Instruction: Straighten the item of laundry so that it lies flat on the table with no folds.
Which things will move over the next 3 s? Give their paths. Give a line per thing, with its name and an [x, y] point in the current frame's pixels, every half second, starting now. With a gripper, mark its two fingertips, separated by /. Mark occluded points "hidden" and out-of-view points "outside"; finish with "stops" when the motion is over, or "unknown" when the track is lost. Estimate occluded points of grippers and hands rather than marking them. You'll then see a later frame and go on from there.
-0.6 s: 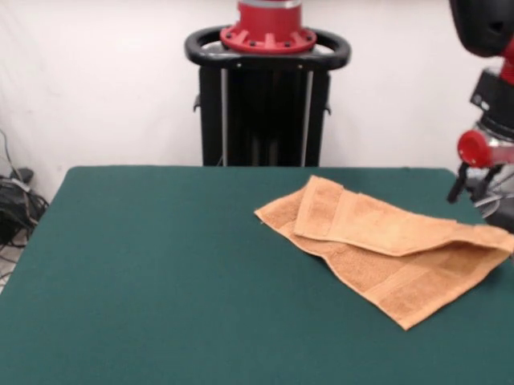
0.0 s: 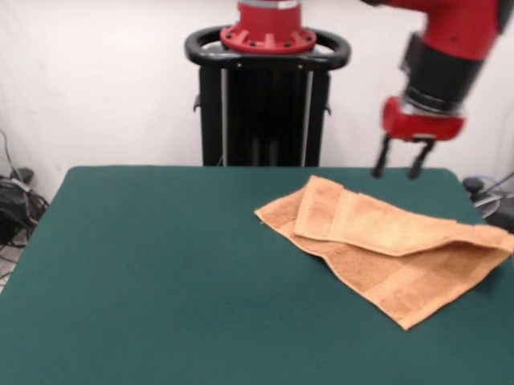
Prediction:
gripper: [416, 179]/[393, 179] [339, 177]/[313, 175] [352, 194]/[325, 194] [387, 202]/[361, 206] [406, 201]/[380, 206] [355, 175]/[327, 179] [328, 165]/[301, 168]

